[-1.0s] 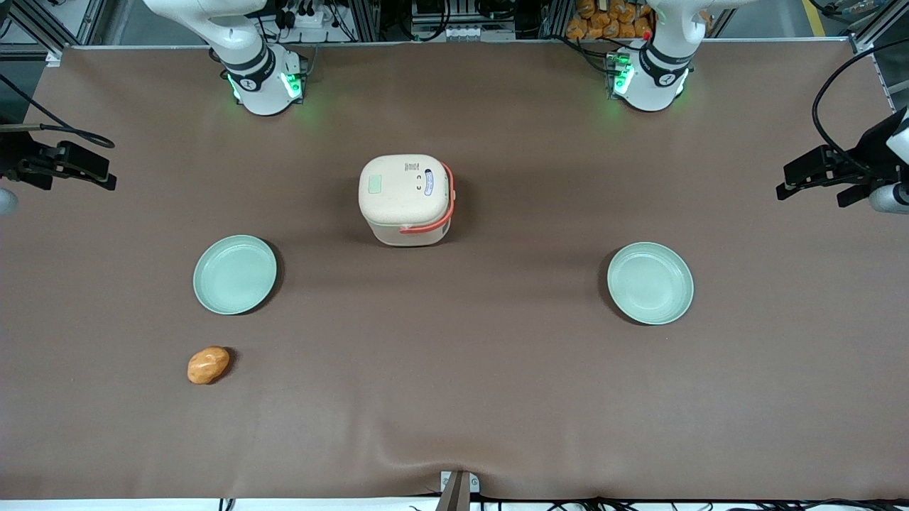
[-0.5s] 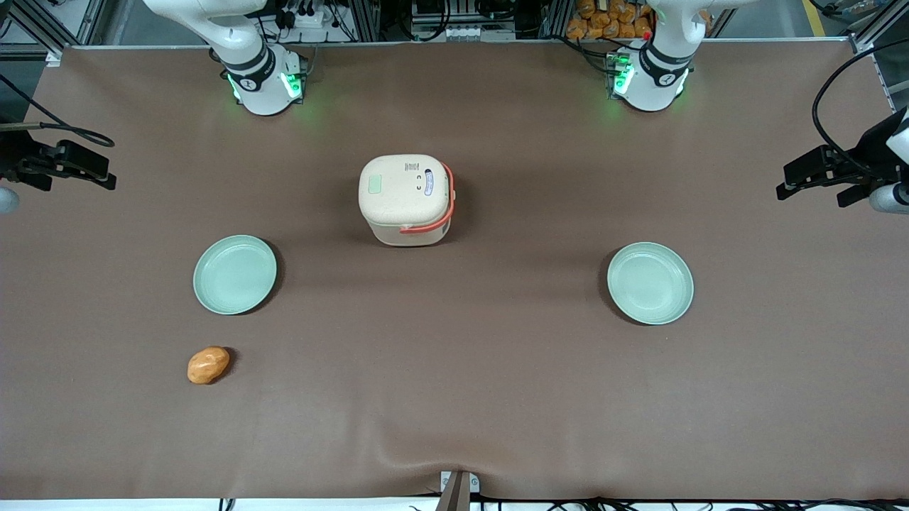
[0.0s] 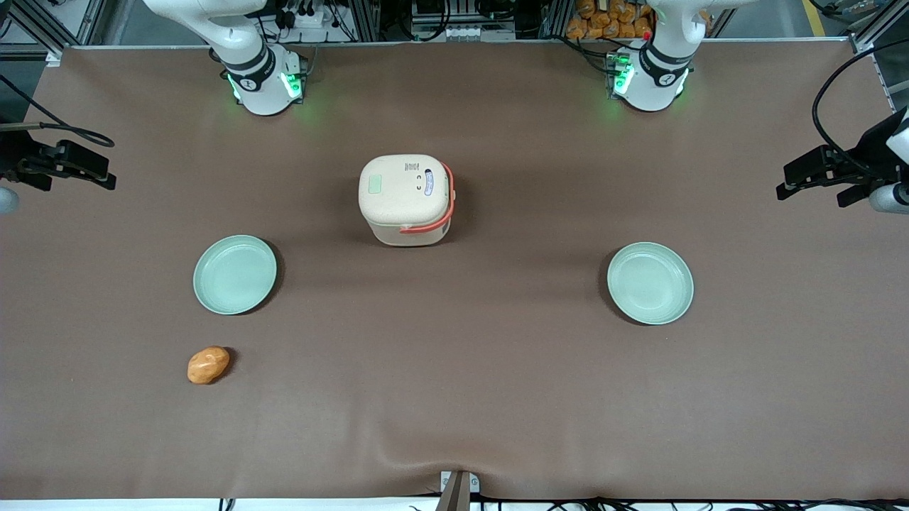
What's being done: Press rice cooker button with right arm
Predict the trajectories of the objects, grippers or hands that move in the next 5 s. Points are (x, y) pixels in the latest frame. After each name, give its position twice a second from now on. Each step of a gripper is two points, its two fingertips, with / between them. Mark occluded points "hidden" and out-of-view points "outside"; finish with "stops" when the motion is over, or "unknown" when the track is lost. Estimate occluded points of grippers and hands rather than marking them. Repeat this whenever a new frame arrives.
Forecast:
gripper: (52, 185)/(112, 184) (52, 185)/(112, 184) (52, 186)/(112, 184) (125, 184)/(181, 172) (248, 178)/(284, 165) (352, 162)/(364, 159) (359, 181)/(364, 180) (367, 181)/(371, 180) (366, 177)/(368, 177) (370, 178)/(371, 178) (374, 181)/(374, 181)

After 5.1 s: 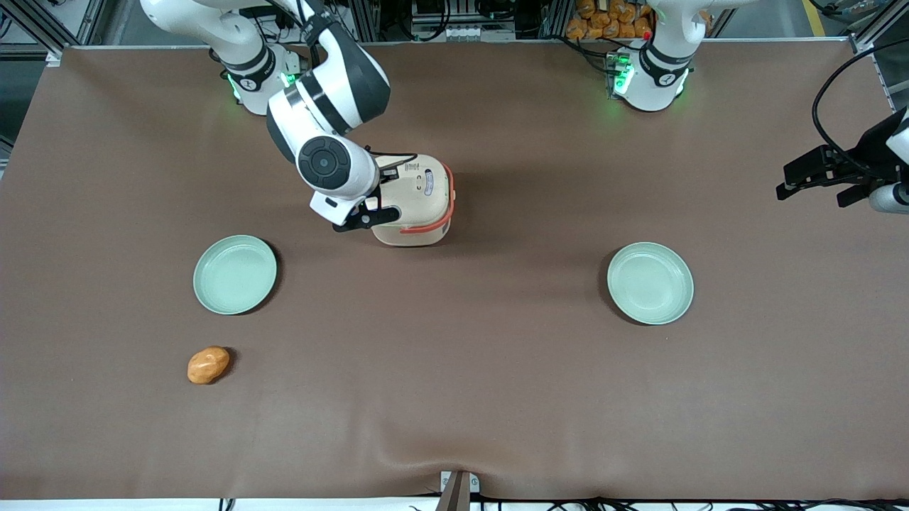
gripper: (374, 181)/(375, 181) (374, 181)/(375, 181) (375, 182)/(376, 182) (375, 182)/(376, 182) (374, 178)/(376, 178) (371, 149)/(374, 148) (343, 130)/(371, 120) (267, 153)/(322, 140) (162, 162)/(220, 160) (81, 176)/(139, 177) (75, 196)/(131, 196)

